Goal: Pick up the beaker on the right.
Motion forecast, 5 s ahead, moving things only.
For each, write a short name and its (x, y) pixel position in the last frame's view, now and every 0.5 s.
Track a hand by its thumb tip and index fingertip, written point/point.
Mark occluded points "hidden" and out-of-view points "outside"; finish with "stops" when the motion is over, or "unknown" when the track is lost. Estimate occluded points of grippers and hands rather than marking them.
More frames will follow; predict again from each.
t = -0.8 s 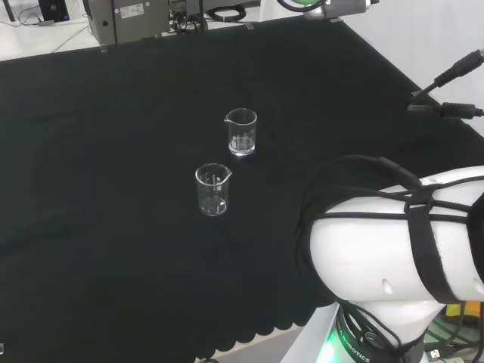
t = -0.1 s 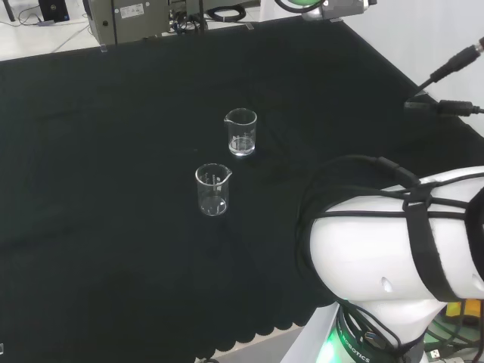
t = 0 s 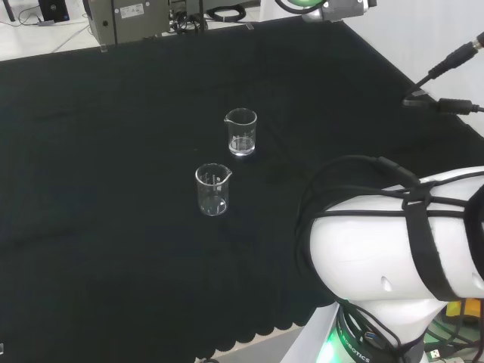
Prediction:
white and black robot hand: outside outside (249, 15)/(256, 3) (248, 55)/(257, 39) (262, 58)/(271, 42) (244, 78)/(249, 62) (231, 94)/(234, 75) (234, 107)/(234, 77) (244, 117)/(240, 79) (247, 124)/(243, 85) (246, 132)/(242, 94)

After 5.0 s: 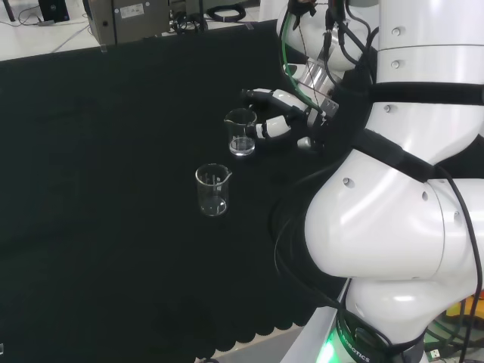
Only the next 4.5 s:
glass beaker with clear liquid: (241, 132) (241, 132) (241, 132) (240, 132) (240, 132) (238, 134) (240, 136) (244, 122) (249, 105) (256, 97)
white and black robot hand: (246, 132)/(242, 94) (243, 135)/(238, 97) (238, 138)/(234, 100) (235, 138)/(231, 102) (231, 137)/(228, 104) (230, 141)/(226, 112) (229, 143)/(229, 118) (231, 130)/(231, 104) (236, 116)/(234, 88) (244, 108)/(240, 79)

